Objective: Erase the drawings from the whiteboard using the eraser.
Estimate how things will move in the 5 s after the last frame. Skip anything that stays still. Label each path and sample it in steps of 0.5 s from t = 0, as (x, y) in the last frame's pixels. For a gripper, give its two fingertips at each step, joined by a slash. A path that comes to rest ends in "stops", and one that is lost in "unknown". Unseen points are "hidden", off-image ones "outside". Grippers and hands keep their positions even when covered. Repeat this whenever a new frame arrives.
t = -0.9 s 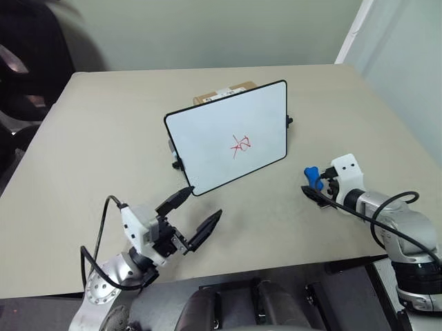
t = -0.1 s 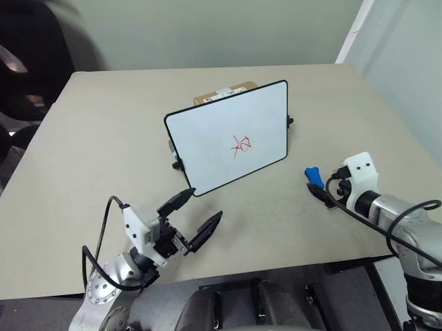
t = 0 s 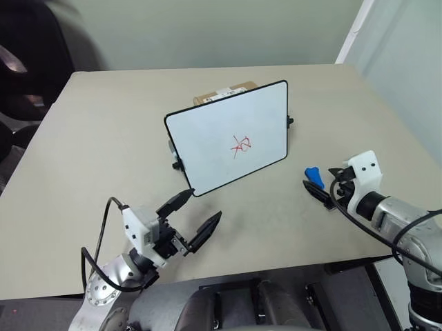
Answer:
blue bone-shaped eraser: (314, 178) (314, 178) (314, 178) (314, 177) (302, 163) (261, 149) (251, 152) (252, 140) (256, 151) (251, 142) (251, 156)
right gripper: (303, 181)/(328, 170) (308, 185)/(333, 176) (304, 186)/(328, 178) (311, 183)/(324, 178) (301, 170)/(313, 165) (262, 156)/(273, 151) (251, 160)/(261, 154) (253, 148)/(263, 142) (256, 158)/(266, 152) (251, 149)/(261, 143) (250, 162)/(260, 157)

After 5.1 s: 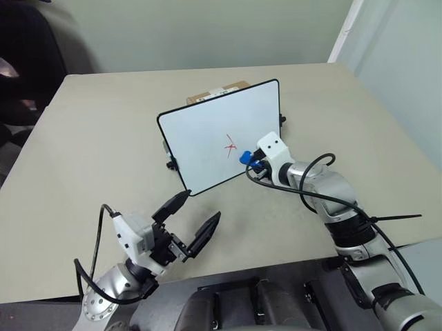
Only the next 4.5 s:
blue bone-shaped eraser: (251, 161) (236, 134) (238, 146) (241, 156) (226, 145) (228, 141) (231, 136) (247, 163) (276, 149) (306, 171)
right gripper: (251, 167)/(260, 161) (237, 142)/(247, 136) (239, 151)/(248, 146) (242, 162)/(250, 156) (228, 151)/(236, 145) (230, 146)/(238, 141) (232, 141)/(240, 136) (247, 168)/(256, 162) (277, 155)/(287, 150) (302, 172)/(313, 169)

